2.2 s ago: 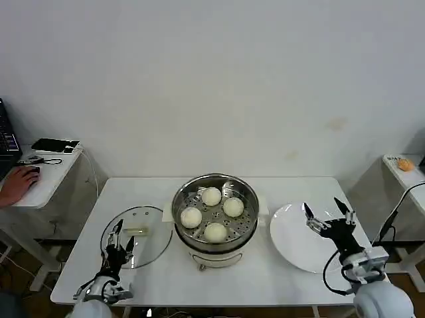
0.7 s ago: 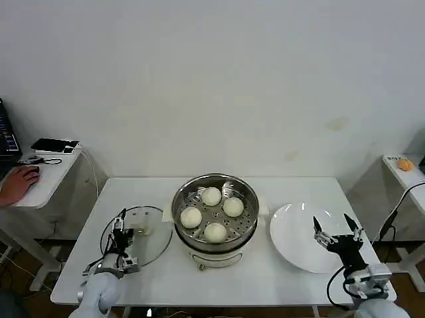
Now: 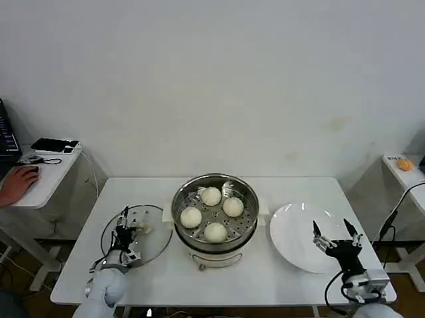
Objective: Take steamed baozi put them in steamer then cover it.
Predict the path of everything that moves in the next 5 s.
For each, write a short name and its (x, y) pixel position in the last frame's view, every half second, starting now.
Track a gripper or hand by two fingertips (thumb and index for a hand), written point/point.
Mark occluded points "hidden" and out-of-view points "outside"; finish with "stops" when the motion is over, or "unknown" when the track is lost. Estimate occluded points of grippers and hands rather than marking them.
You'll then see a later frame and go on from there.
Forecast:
glass lid with cream handle: (137, 235) (137, 233) (128, 229) (116, 216) (127, 202) (162, 200) (187, 203) (197, 204) (208, 204) (214, 205) (216, 205)
human hand: (19, 168)/(35, 167) (18, 168)/(33, 168) (18, 168)/(34, 167) (16, 167)/(31, 166) (12, 169)/(25, 165) (11, 169)/(24, 166) (12, 169)/(25, 166) (15, 169)/(29, 167) (17, 169)/(32, 167) (19, 169)/(35, 167) (20, 168)/(37, 167)
robot's left gripper: (133, 209)/(138, 218) (136, 214)/(136, 214) (131, 214)/(131, 214) (112, 199)/(112, 199) (120, 177)/(120, 177) (160, 178)/(160, 178) (188, 179)/(188, 179) (194, 178)/(194, 178) (206, 182)/(206, 182) (215, 184)/(215, 184) (218, 187)/(218, 187)
robot's right gripper: (317, 218)/(343, 217) (316, 219)/(342, 218) (314, 215)/(340, 214) (311, 208)/(337, 208) (316, 211)/(343, 211) (328, 211)/(356, 213) (333, 209)/(361, 211) (324, 204)/(351, 205) (317, 199)/(343, 200) (313, 199)/(339, 200) (313, 198)/(338, 199)

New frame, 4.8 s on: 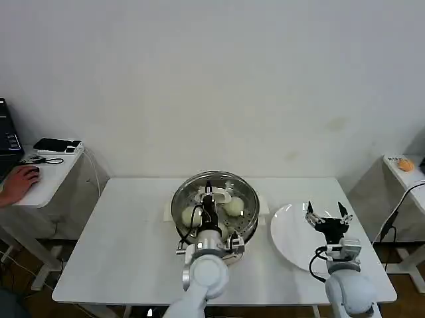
robot's left gripper: (215, 186)/(215, 186) (220, 186)/(220, 186) (220, 185)/(220, 185) (219, 182)/(219, 182) (220, 184)/(220, 184) (219, 176)/(221, 193) (216, 175)/(220, 193) (212, 178)/(218, 196) (193, 175)/(204, 194) (141, 186)/(164, 200) (119, 223)/(144, 230)
robot's right gripper: (313, 199)/(338, 200) (314, 198)/(339, 199) (312, 200)/(337, 201) (312, 200)/(336, 201) (313, 200)/(338, 201) (314, 200)/(339, 201) (314, 200)/(339, 201) (312, 202)/(336, 202) (304, 204)/(328, 204) (299, 209)/(323, 208) (302, 218)/(325, 216)

